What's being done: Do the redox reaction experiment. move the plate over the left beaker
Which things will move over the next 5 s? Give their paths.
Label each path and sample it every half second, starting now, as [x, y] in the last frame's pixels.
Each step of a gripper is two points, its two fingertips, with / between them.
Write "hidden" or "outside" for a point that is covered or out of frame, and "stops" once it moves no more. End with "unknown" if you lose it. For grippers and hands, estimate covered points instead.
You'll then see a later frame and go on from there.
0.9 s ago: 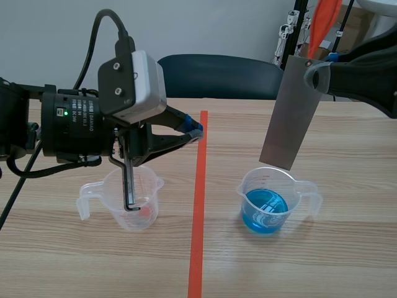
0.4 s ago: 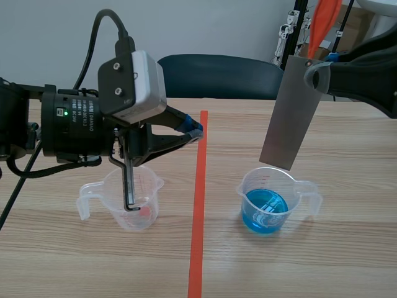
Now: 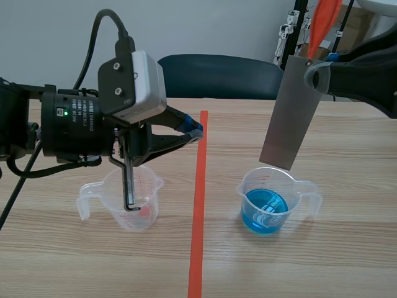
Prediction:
metal plate with red tag: [293, 107] [293, 107] [293, 106] [293, 106] [266, 116] [252, 94] [209, 104] [164, 114] [126, 110] [96, 116] [95, 119]
robot's left gripper: [198, 134]/[198, 134] [198, 134]/[198, 134] [198, 134]/[198, 134] [198, 134]/[198, 134] [182, 146]/[182, 146] [137, 158]/[137, 158] [96, 197]/[96, 197] [47, 249]/[47, 249] [6, 285]/[6, 285] outside outside
robot's right gripper: [316, 74]/[316, 74] [316, 74]/[316, 74] [316, 74]/[316, 74] [316, 73]/[316, 73] [286, 89]/[286, 89] [264, 66]/[264, 66] [216, 75]/[216, 75] [165, 85]/[165, 84] [126, 75]/[126, 75] [91, 96]/[92, 96] [99, 86]/[99, 86]

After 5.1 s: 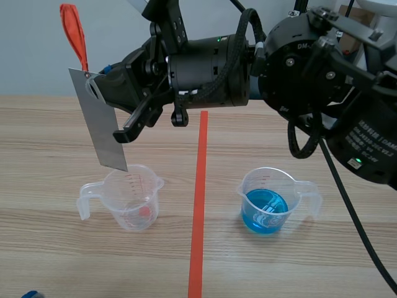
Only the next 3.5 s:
robot's left gripper: outside [3, 278]/outside stops

